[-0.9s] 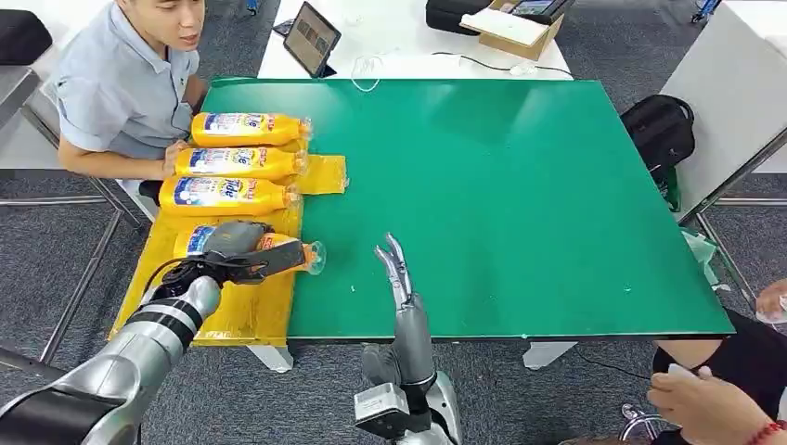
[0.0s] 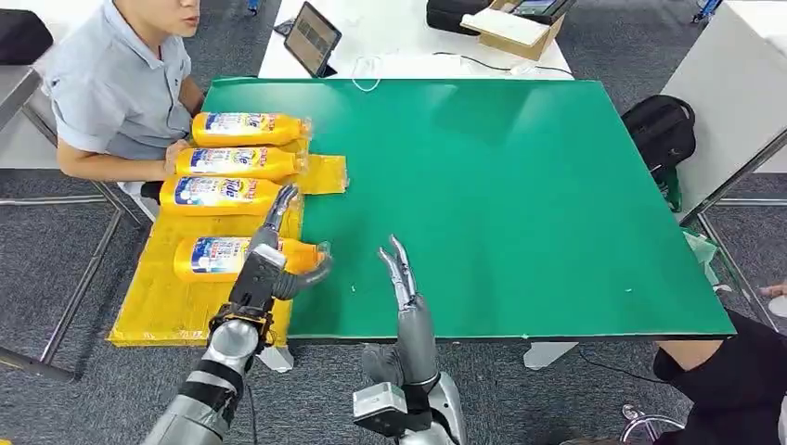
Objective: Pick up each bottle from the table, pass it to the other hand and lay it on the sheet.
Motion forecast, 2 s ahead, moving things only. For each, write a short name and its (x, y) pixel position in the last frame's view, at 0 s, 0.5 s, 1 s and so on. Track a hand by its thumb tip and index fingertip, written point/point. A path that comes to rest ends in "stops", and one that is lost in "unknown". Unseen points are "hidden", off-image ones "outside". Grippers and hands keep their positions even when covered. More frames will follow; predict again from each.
left robot hand: (328, 257)/(295, 187) (309, 266)/(250, 211) (298, 285)/(235, 240) (318, 285)/(248, 222) (318, 283)/(248, 222)
right robot hand: (369, 350)/(392, 236) (430, 300)/(511, 216) (487, 315)/(552, 227) (450, 286)/(550, 225) (454, 273)/(561, 224)
left hand in image of man in grey shirt: (183, 141)/(193, 149) (183, 142)/(193, 149) (176, 93)/(188, 107) (304, 50)/(316, 48) (322, 60)/(330, 68)
right hand in image of person in black: (762, 291)/(775, 309) (777, 309)/(783, 321) (781, 323)/(785, 333) (777, 326)/(778, 342) (776, 293)/(750, 317)

